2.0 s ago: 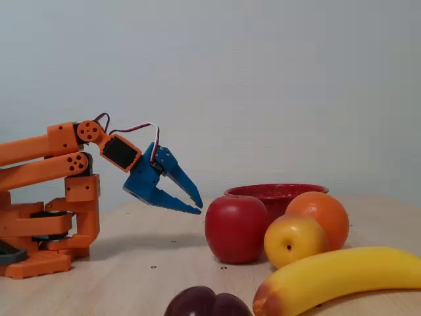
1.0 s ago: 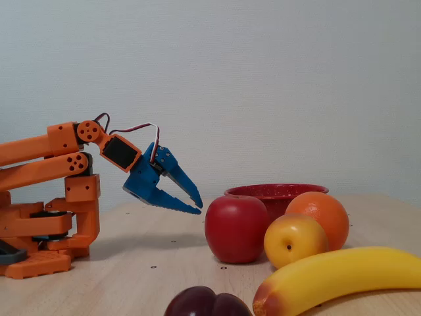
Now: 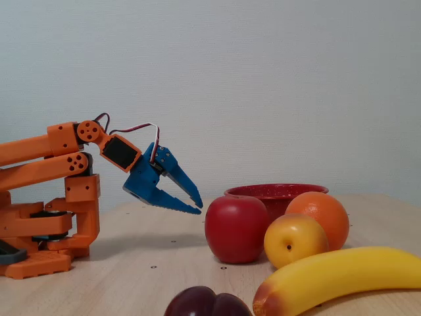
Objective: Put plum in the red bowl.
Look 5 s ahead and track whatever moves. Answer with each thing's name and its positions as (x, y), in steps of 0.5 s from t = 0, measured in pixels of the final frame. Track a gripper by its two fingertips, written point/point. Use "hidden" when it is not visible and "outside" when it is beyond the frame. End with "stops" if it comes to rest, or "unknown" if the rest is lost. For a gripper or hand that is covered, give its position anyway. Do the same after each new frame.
gripper: (192, 240)/(192, 240) (192, 240)/(192, 240) (186, 232)/(186, 232) (200, 179)/(200, 179) (201, 167)/(201, 167) (186, 166)/(186, 166) (195, 184)/(195, 184) (144, 227)/(216, 214) (121, 258)/(241, 246) (113, 291)/(238, 283) (118, 315)/(247, 308)

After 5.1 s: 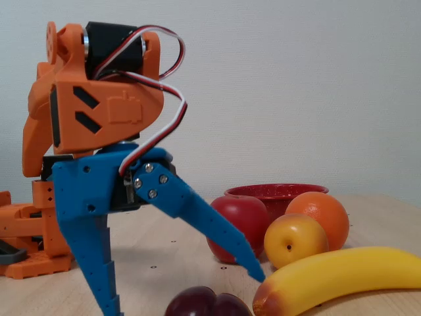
dark purple plum: (209, 315) (209, 315) (209, 315) (208, 315) (207, 315) (200, 309) (213, 247) (254, 154) (270, 119) (256, 134) (269, 169)
gripper: outside/(250, 307) outside outside outside outside outside (177, 261)/(255, 249) (245, 138)/(301, 118) (261, 124)/(291, 105) (240, 147)/(265, 132) (258, 180)/(278, 166)

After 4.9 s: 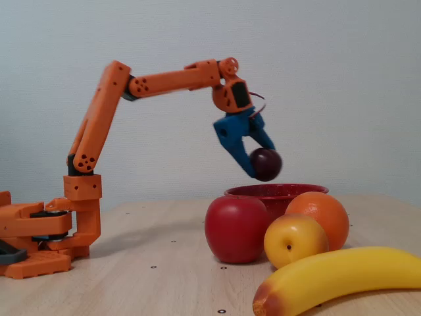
dark purple plum: (265, 165) (283, 186) (279, 203) (284, 203) (289, 202) (293, 201) stops
gripper: (251, 177)/(272, 164) (272, 200)/(288, 185) (269, 217)/(281, 204) (267, 175)/(283, 159) (259, 124)/(259, 124) (238, 108)/(238, 108) (210, 123)/(211, 123) (185, 169)/(185, 169) (173, 213)/(173, 213) (190, 236)/(190, 236) (192, 248)/(192, 248)

